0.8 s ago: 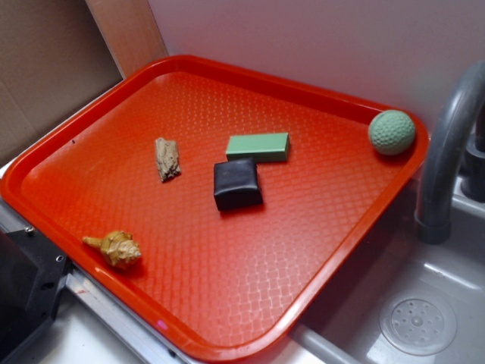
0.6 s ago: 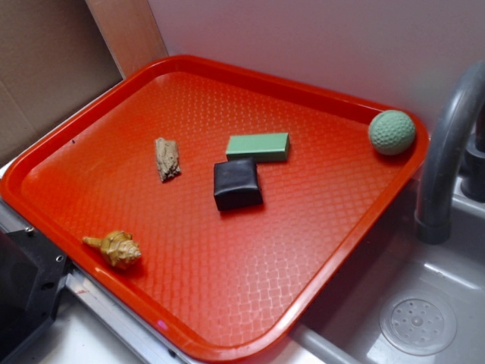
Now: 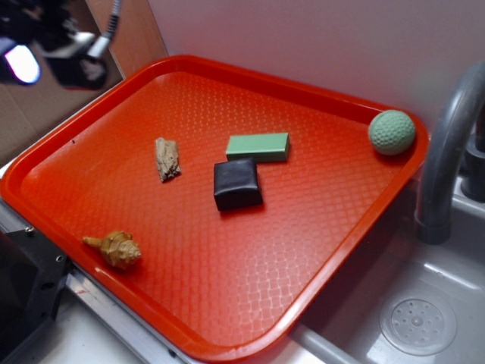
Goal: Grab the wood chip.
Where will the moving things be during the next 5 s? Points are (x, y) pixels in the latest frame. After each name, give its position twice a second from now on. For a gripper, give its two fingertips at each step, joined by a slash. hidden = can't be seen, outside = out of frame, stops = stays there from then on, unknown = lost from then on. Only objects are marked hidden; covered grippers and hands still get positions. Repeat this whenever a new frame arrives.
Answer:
brown wood chip: (167, 158) (167, 158) (164, 160) (160, 164) (158, 165) (158, 165) (158, 165) (158, 165) (163, 164) (164, 164) (144, 156)
robot's right gripper: (49, 78)/(102, 81) (136, 130)/(189, 131) (132, 139)/(180, 135) (143, 146)/(191, 142) (140, 149)/(190, 145) (133, 167)/(186, 162) (134, 170)/(187, 165) (138, 170)/(191, 166) (152, 169)/(189, 166) (154, 167)/(183, 166) (142, 159)/(172, 160)

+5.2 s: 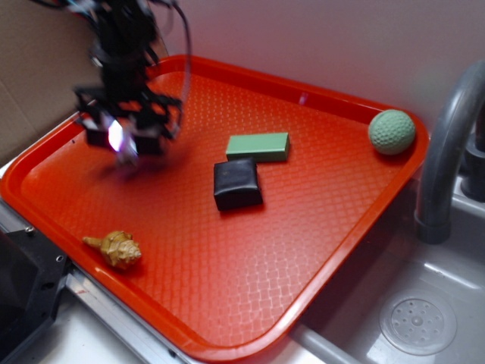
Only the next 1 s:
brown wood chip: (126, 148) (38, 53) hidden
robot's right gripper: (119, 135)/(149, 139) (40, 49)/(68, 49) outside

